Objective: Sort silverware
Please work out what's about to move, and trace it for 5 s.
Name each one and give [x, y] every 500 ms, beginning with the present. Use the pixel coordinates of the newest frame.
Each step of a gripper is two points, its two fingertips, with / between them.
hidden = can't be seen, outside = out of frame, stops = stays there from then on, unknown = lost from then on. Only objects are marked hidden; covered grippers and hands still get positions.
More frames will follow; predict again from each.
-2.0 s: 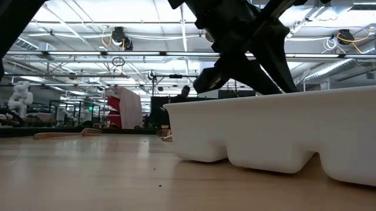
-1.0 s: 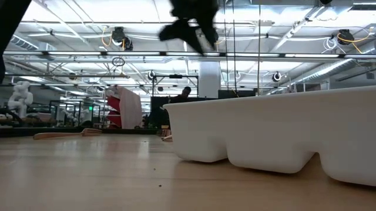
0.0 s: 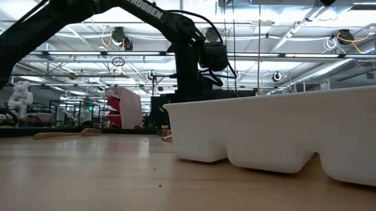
robot's left gripper: [188, 128]/[196, 128] [194, 130]/[202, 130] [193, 137]/[201, 137] [199, 136]/[200, 136] [216, 107]/[216, 107] outside outside outside outside stops
robot's right gripper: outside outside outside outside outside/[303, 5] [273, 21]/[277, 32] outside/[263, 3] outside/[260, 4] outside outside outside

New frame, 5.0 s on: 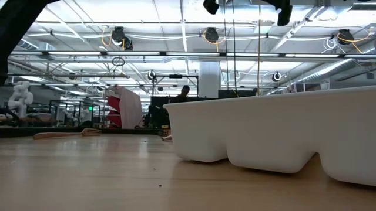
metal utensil: hidden hidden hidden [266, 16] [275, 28] hidden hidden hidden hidden hidden hidden
robot's left gripper: outside outside [226, 3]/[229, 0] [181, 10]/[183, 7] [170, 18]/[172, 16] [156, 15]/[158, 14] outside [135, 12]/[137, 9] [135, 13]/[137, 11] [134, 20]/[136, 17] [150, 61]/[153, 59]
robot's right gripper: outside outside outside [293, 31]/[293, 31] [286, 70]/[286, 70] [272, 100]/[272, 100] [261, 111]/[261, 111] [263, 119]/[263, 119] [264, 124]/[260, 125] [276, 118]/[268, 123] [231, 71]/[227, 73]

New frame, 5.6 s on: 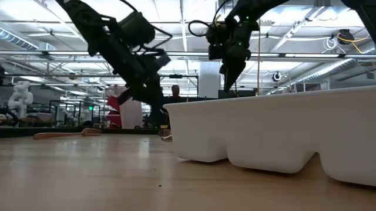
robot's left gripper: [165, 109]/[167, 107] [164, 124]/[164, 123] [165, 131]/[165, 130] [169, 140]/[169, 140] [161, 147]/[161, 147] [161, 150]/[162, 150] stops
robot's right gripper: [227, 89]/[225, 90] [227, 89]/[226, 91] [224, 89]/[224, 91] [225, 89]/[225, 91] [221, 93]/[226, 98] [238, 115]/[250, 122] [232, 114]/[232, 116] [217, 128]/[211, 126] [207, 123]/[200, 123] [208, 143]/[203, 141] [209, 143]/[208, 143]

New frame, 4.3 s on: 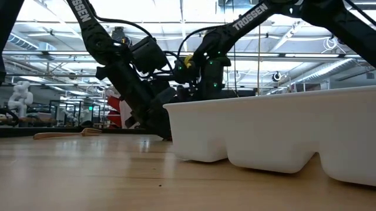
robot's left gripper: [160, 153]/[160, 153] [160, 153]/[160, 153] [155, 136]/[157, 135] [143, 132]/[144, 131] [140, 132]/[141, 132] [138, 133]/[139, 133] [138, 133]/[139, 133] [135, 134]/[136, 134] stops
robot's right gripper: [210, 140]/[203, 140] [207, 142]/[206, 142] [211, 139]/[211, 139] [210, 127]/[210, 127] [203, 143]/[199, 141] [204, 152]/[204, 152] [199, 130]/[199, 130] [218, 130]/[215, 130] [209, 140]/[206, 138] [206, 140]/[206, 140] [200, 130]/[200, 130]

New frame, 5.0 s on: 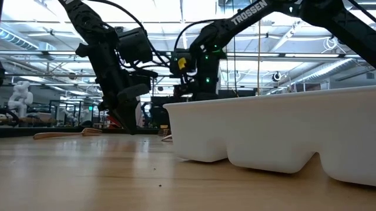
robot's left gripper: [134, 134]/[135, 134] [161, 119]/[162, 119] [177, 126]/[177, 126] [170, 145]/[170, 145] [171, 126]/[171, 126] [167, 136]/[167, 136] [171, 123]/[171, 123] [173, 127]/[173, 127] [172, 140]/[172, 140] [169, 145]/[169, 145] [168, 146]/[168, 146]
robot's right gripper: [200, 130]/[200, 130] [219, 131]/[218, 132] [219, 118]/[217, 119] [213, 112]/[212, 114] [213, 112]/[212, 114] [210, 112]/[209, 113] [208, 111]/[207, 113] [206, 111]/[206, 113] [206, 111]/[206, 113] [209, 121]/[206, 123] [206, 138]/[205, 137]

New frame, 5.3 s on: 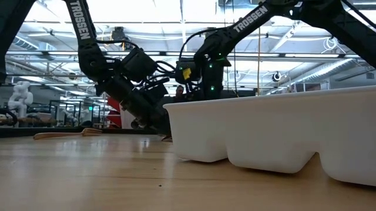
robot's left gripper: [168, 146]/[168, 146] [168, 143]/[169, 143] [152, 123]/[153, 122] [144, 123]/[145, 122] [142, 125]/[143, 124] [142, 124]/[143, 124] [138, 127]/[139, 126] [145, 122]/[146, 122] [169, 98]/[170, 97] [185, 50]/[186, 47] [185, 37]/[186, 34]
robot's right gripper: [211, 143]/[210, 140] [214, 148]/[214, 148] [209, 141]/[209, 141] [196, 124]/[196, 124] [196, 134]/[196, 134] [193, 140]/[193, 139] [194, 133]/[194, 133] [197, 102]/[197, 102] [211, 43]/[211, 43] outside [260, 7]/[260, 7]

